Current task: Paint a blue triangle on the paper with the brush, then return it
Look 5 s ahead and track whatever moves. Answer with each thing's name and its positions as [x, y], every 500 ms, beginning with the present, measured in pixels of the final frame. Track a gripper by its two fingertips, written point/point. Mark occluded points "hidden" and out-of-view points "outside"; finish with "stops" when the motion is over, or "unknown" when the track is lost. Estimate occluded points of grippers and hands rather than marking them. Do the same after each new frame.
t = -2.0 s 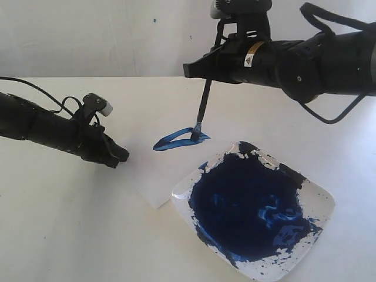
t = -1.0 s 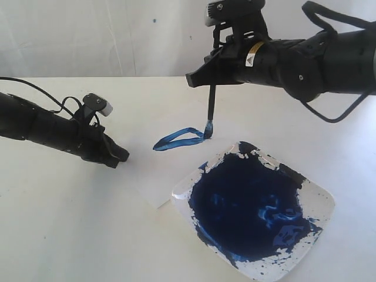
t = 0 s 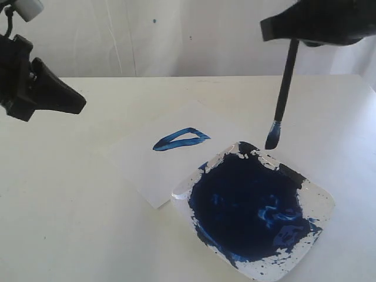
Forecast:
black paintbrush: [287, 77] [296, 80] [290, 103] [283, 125] [277, 147] [273, 161] [271, 171] [271, 174] [272, 176] stops
robot's left gripper: [81, 105]/[82, 107] [58, 111]/[60, 112] [66, 108]/[67, 109] stops
robot's right gripper: [287, 27]/[296, 25] [317, 16]/[326, 17] [305, 59]/[310, 62] [307, 73]/[311, 78] [309, 108]/[311, 113] [303, 131]/[305, 136] [300, 143]/[301, 148] [299, 146]/[300, 151] [297, 140]/[302, 156] [297, 139]/[302, 159] [310, 137]/[315, 157]

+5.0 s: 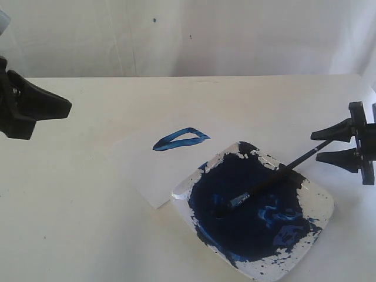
robot's right gripper: [310, 137]/[315, 157] [326, 116]/[326, 118] [314, 53]/[314, 53] outside outside outside outside outside outside outside outside

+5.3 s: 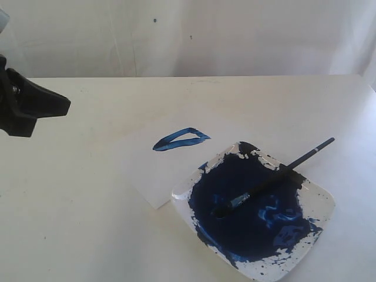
robot's left gripper: [64, 105]/[66, 106] [64, 105]/[66, 106] [64, 105]/[66, 106] [64, 105]/[66, 106] [64, 105]/[66, 106] [45, 81]/[47, 82] outside outside outside outside outside

